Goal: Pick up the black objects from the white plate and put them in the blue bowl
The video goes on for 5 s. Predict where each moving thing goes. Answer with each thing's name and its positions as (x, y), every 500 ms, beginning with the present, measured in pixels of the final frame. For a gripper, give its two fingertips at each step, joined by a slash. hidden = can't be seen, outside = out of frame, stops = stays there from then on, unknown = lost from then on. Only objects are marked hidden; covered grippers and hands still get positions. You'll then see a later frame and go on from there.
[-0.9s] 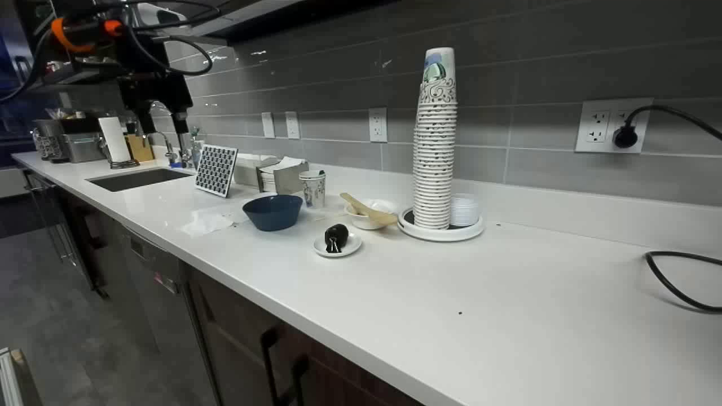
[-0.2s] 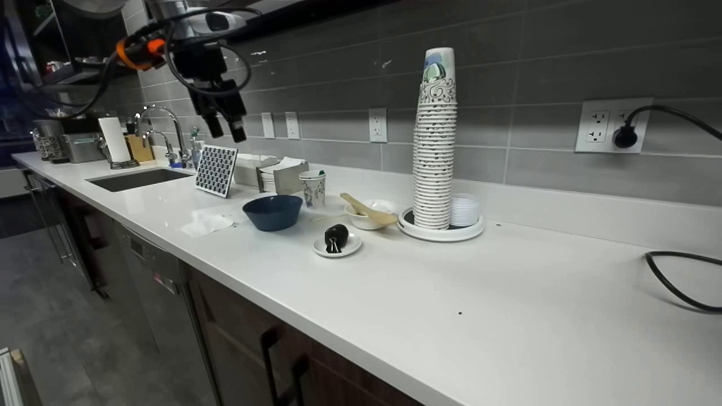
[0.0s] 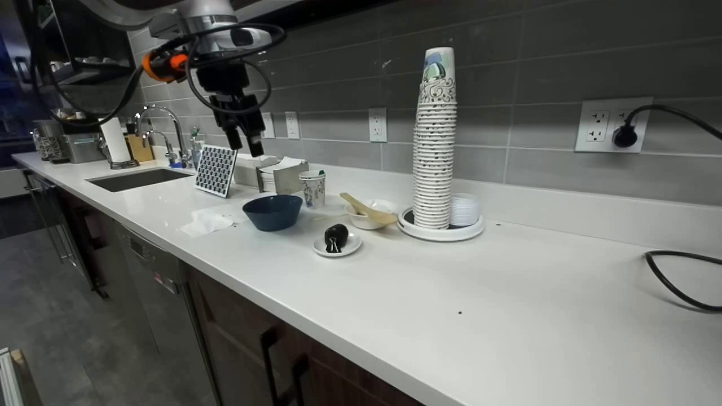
black rounded object: (336, 236) (336, 236) (336, 236) (336, 236) (336, 236) (336, 236) (335, 233) (320, 226) (297, 218) (274, 210) (271, 209)
gripper: (258, 155)/(239, 149) (270, 161)/(250, 155) (324, 195)/(298, 193) (332, 202)/(306, 199) (344, 225)/(318, 219) (349, 234)/(325, 226) (341, 238)/(330, 234) (329, 211)/(323, 210) (285, 174)/(278, 173) (271, 174)/(258, 174) (296, 168)/(267, 168)

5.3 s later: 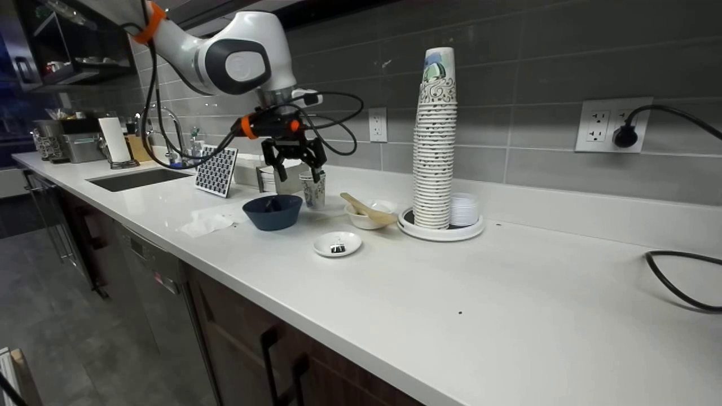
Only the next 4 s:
black binder clip: (337, 247) (337, 247) (337, 247) (337, 247) (332, 235) (326, 222) (304, 197) (275, 183) (264, 184)
gripper: (316, 181)/(285, 180) (328, 222)/(303, 213) (335, 236)/(320, 223) (338, 245)/(331, 235) (338, 244)/(336, 242) (335, 238)/(335, 238) (304, 187)/(304, 186) (274, 183)/(273, 182) (270, 189)/(252, 185)

